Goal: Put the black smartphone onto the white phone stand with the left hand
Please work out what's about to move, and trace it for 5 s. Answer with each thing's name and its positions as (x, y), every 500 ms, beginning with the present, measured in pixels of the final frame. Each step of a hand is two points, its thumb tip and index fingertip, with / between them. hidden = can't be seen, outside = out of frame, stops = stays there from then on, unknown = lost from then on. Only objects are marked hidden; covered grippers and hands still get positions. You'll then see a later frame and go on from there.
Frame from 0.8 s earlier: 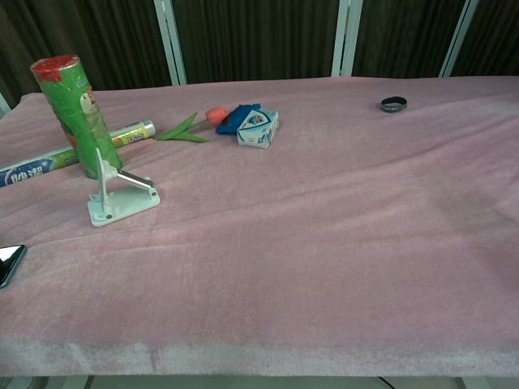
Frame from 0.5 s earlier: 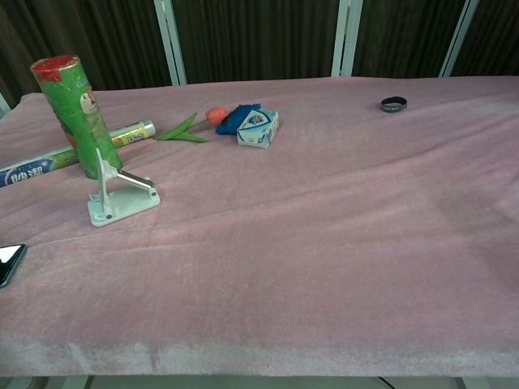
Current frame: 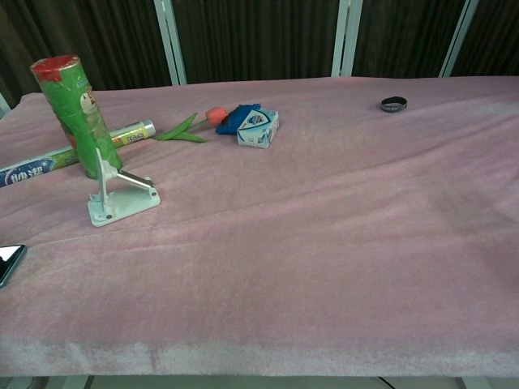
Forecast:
black smartphone: (5, 265) (2, 186) (12, 139) (54, 139) (84, 149) (93, 154) (98, 158) (103, 158) (105, 159) stops
white phone stand: (121, 194) (121, 194) (121, 194) (121, 194) (121, 194) (121, 194) (124, 194) (128, 193) stops
left black robot hand: outside outside (24, 161)/(33, 118) (61, 167)/(58, 127) (92, 172)/(81, 134) (100, 177)/(91, 139) (105, 181)/(97, 144) (107, 180)/(99, 142) (104, 177)/(90, 130) (98, 174)/(78, 117) outside

